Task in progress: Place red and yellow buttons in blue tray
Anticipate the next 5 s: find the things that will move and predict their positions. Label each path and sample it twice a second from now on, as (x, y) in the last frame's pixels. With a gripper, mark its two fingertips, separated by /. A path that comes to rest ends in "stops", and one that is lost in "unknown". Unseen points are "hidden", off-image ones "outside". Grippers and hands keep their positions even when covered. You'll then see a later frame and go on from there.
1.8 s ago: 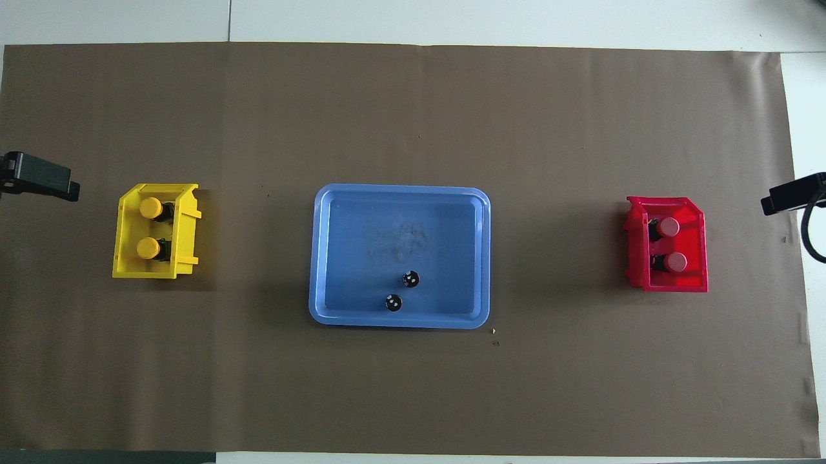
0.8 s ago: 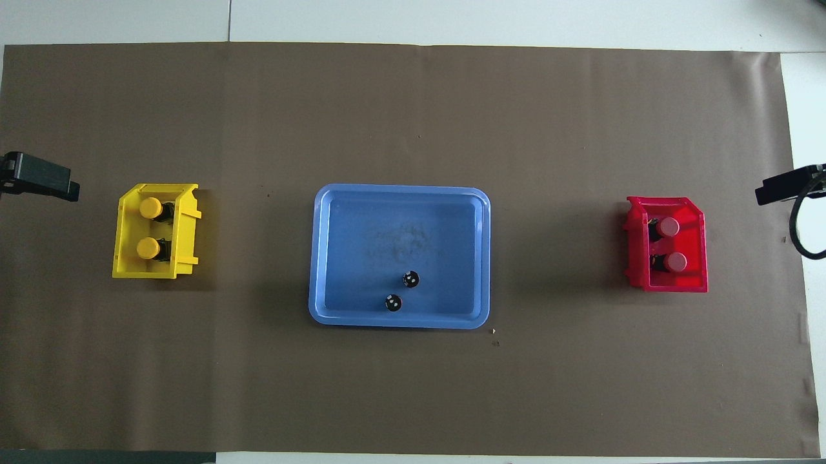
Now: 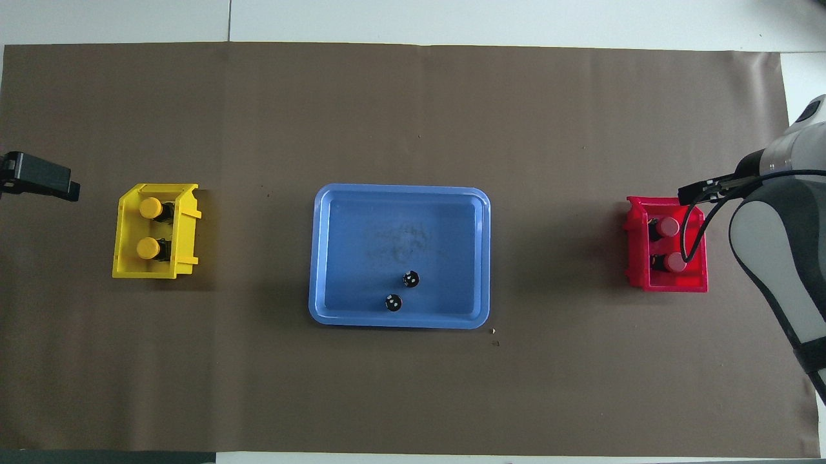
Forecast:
red push button: (665, 228) (665, 228) (665, 228) (665, 228) (665, 228) (665, 228) (674, 218) (647, 181) (519, 180) hidden hidden
robot's left gripper: (69, 191)/outside (70, 191)/outside (71, 193)/outside (72, 195)/outside (78, 201)/(7, 202) (78, 204)/(8, 205) (77, 203)/(6, 204) (105, 197)/(43, 198) (139, 199)/(90, 200) (153, 193)/(114, 195) (162, 200)/(124, 202)
robot's right gripper: (731, 189)/(685, 197) (711, 197)/(671, 201) (700, 206)/(662, 208) (692, 212)/(657, 214) (688, 216)/(655, 218) (682, 221)/(656, 222) (682, 217)/(661, 218) (700, 166)/(674, 168) (497, 179)/(472, 175) (439, 203)/(418, 199) (428, 222)/(408, 217)

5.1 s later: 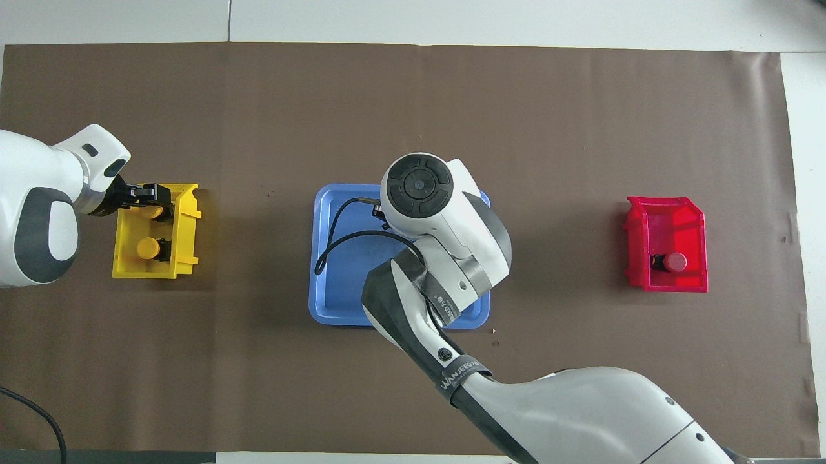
red push button: (670, 263) (670, 263) hidden (670, 263) (670, 263) (670, 263) (670, 263) (670, 257) (595, 204) hidden hidden
yellow push button: (156, 209) (156, 209) (155, 194) (311, 198) hidden (369, 223) stops
robot's left gripper: (163, 200)/(125, 202) (165, 208)/(137, 209) (150, 185)/(127, 182) (319, 194)/(296, 192) (377, 220)/(356, 219) (383, 218)/(343, 216) (321, 193)/(266, 189) (153, 181)/(99, 172) (146, 219)/(100, 210) (142, 237)/(100, 237) (160, 235)/(118, 240)
robot's right gripper: (427, 226)/(406, 221) (454, 209)/(407, 197) (669, 175)/(612, 173) (714, 230)/(669, 232) (700, 241)/(662, 244) (689, 253)/(654, 256) (685, 261)/(653, 263) (689, 254)/(667, 256) (580, 200)/(556, 198) (474, 219)/(453, 215) (474, 224)/(454, 220)

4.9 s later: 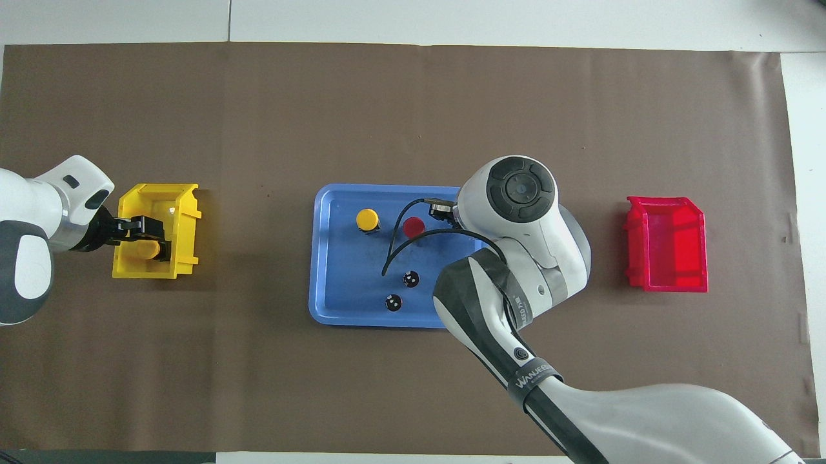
yellow push button: (154, 249) (154, 249) (154, 249) (152, 247) (144, 232) (226, 206) (297, 220) (332, 226) stops
robot's left gripper: (157, 234)/(116, 239) (161, 239)/(121, 241) (163, 245)/(125, 246) (160, 247)/(131, 248) (128, 225)/(105, 225) (248, 201)/(224, 201) (327, 218)/(305, 219) (337, 224)/(316, 225) (348, 222)/(309, 224) (303, 208)/(250, 204) (162, 196)/(97, 192)
robot's right gripper: (474, 223)/(454, 218) (483, 227)/(447, 219) (578, 179)/(522, 169) (789, 187)/(717, 182) outside/(777, 203) outside/(788, 204) outside/(788, 207) outside/(786, 207) outside/(785, 208) stops

